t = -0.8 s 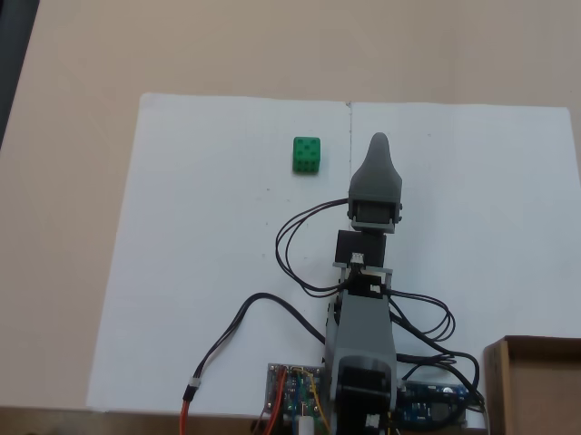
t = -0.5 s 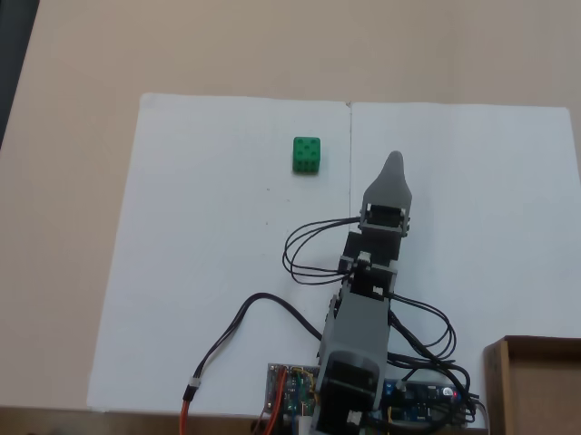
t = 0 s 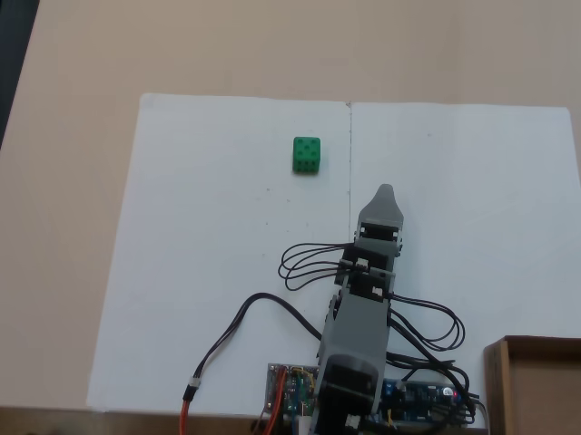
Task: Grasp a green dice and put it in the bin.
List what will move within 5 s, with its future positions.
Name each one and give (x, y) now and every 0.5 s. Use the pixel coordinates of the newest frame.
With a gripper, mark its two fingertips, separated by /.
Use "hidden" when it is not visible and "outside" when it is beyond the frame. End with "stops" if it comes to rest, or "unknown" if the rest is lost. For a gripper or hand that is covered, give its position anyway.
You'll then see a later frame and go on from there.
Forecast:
gray robot gripper: (386, 186)/(385, 192) (384, 185)/(383, 191) (379, 186)/(378, 203) (360, 191)/(360, 234) (355, 176)/(356, 226) (362, 177)/(360, 227) (369, 167)/(366, 217) (364, 151)/(362, 199) (327, 137)/(334, 183) (314, 135)/(324, 180) (308, 139)/(318, 178)

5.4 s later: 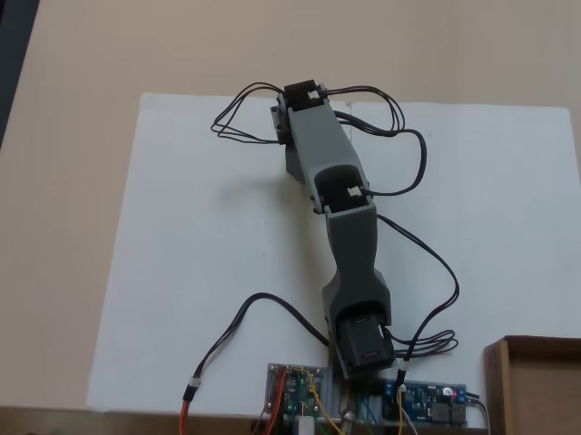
gray robot gripper: (304, 148)/(310, 169) (347, 142)/(348, 162) (526, 188)/(512, 202) (561, 351)/(541, 349) (571, 333)/(541, 336) (553, 264)/(518, 279) (444, 195)/(425, 226) (381, 188)/(377, 208) (347, 174)/(348, 180) (349, 148)/(349, 154) (347, 135)/(347, 141)

